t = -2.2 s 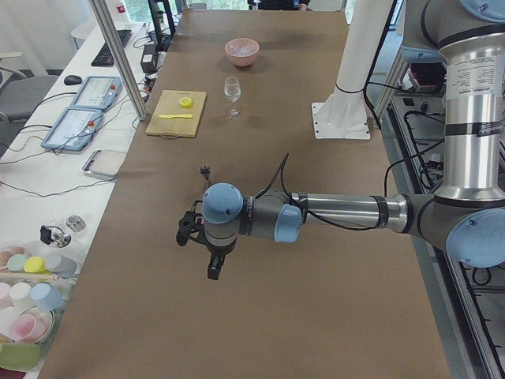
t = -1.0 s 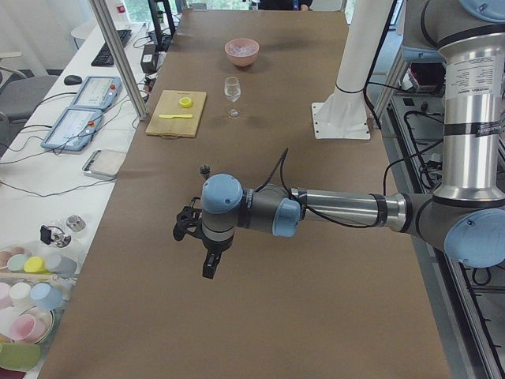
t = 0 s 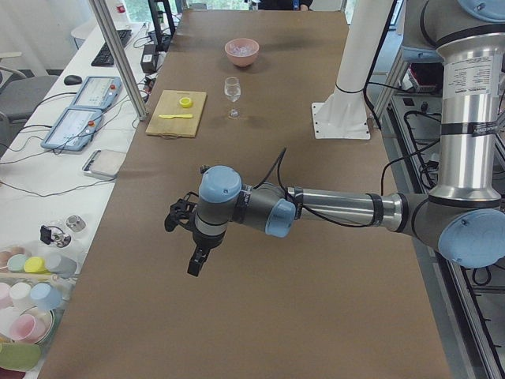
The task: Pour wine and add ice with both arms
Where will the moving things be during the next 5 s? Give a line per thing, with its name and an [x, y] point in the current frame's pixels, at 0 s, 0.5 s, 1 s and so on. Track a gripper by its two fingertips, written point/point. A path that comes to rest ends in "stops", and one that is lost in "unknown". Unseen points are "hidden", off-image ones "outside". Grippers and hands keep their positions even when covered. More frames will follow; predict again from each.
robot's left gripper: [194, 266]/[208, 241] [184, 222]/[201, 200] [190, 176]/[201, 154] [202, 156]/[208, 136] [208, 158]/[210, 140] [204, 165]/[204, 148] [200, 171]/[199, 154] [201, 175]/[199, 158] [202, 182]/[200, 165] [203, 186]/[201, 170] [205, 187]/[203, 172]

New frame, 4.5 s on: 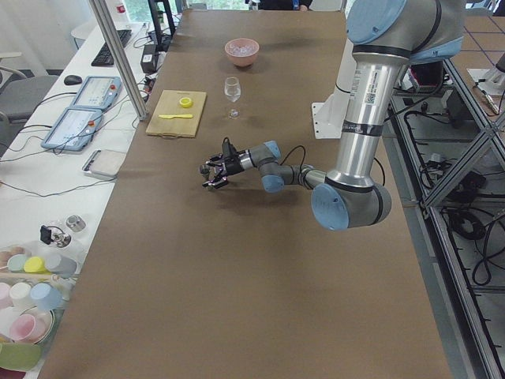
small metal jigger: [206, 178] [206, 178] [206, 178] [206, 178] [214, 156] [221, 135] [232, 112] [238, 106] [242, 100] [244, 94] [242, 92]
robot's left gripper: [203, 186]/[201, 170] [205, 187]/[203, 172] [203, 184]/[202, 176] [202, 182]/[202, 177] [204, 166]/[204, 162] [214, 145]/[216, 142] [228, 114]/[232, 112] [235, 107]/[239, 105] [238, 100]/[243, 98] [240, 92]/[244, 91] [238, 92]/[243, 91]

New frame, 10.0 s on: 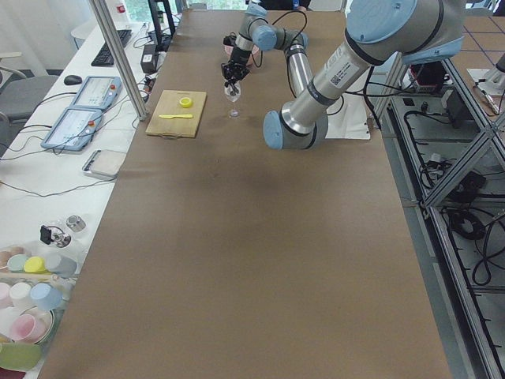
small metal jigger: [232, 82] [235, 81] [238, 81] [239, 83] [236, 86] [234, 91] [228, 101] [221, 110] [216, 125] [211, 142] [208, 158]
robot's left gripper: [227, 88]/[231, 89] [229, 89]/[234, 90] [234, 87]/[238, 88] [235, 85]/[239, 86] [235, 85]/[239, 87] [231, 95]/[235, 96] [222, 111]/[227, 112] [218, 113]/[223, 113] [216, 127]/[220, 125] [208, 146]/[212, 142] [194, 168]/[195, 162]

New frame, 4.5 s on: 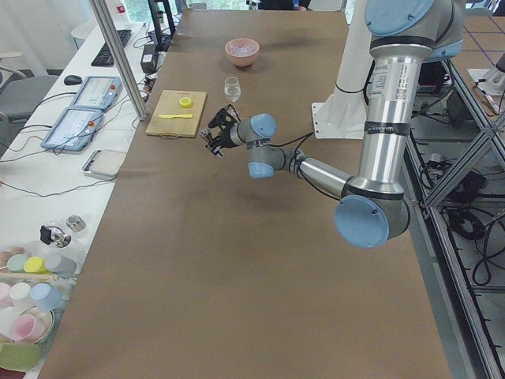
small metal jigger: [211, 143] [208, 159] [206, 174] [204, 190] [204, 190] [206, 190] [210, 191] stops
robot's left gripper: [207, 147]/[211, 143] [193, 169]/[194, 164] [198, 187]/[198, 182] [200, 196]/[199, 191] [199, 195]/[199, 190] [202, 196]/[201, 191] [205, 195]/[205, 191] [207, 197]/[207, 188] [211, 201]/[210, 184] [212, 197]/[212, 180] [214, 183]/[215, 167]

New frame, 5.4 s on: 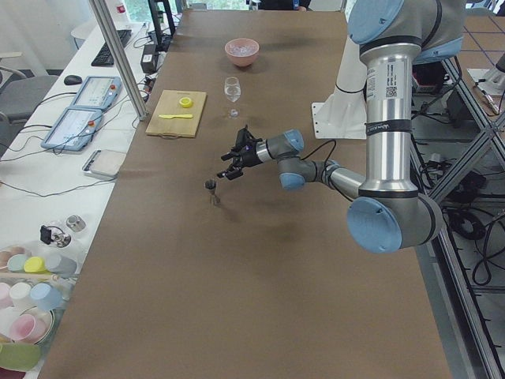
robot's left gripper: [217, 176]/[221, 160] [219, 181]/[226, 167] [210, 192]/[221, 179] [205, 208]/[221, 195] [202, 226]/[222, 211] [203, 267]/[221, 244] [230, 275]/[236, 246] [235, 269]/[238, 240] [234, 267]/[237, 238] stops
robot's right gripper: [248, 5]/outside [248, 5]/outside [248, 5]/outside [248, 5]/outside [248, 5]/outside [248, 5]/outside [248, 5]/outside [245, 4]/outside [238, 15]/[237, 7] [239, 31]/[239, 23] [239, 47]/[240, 38]

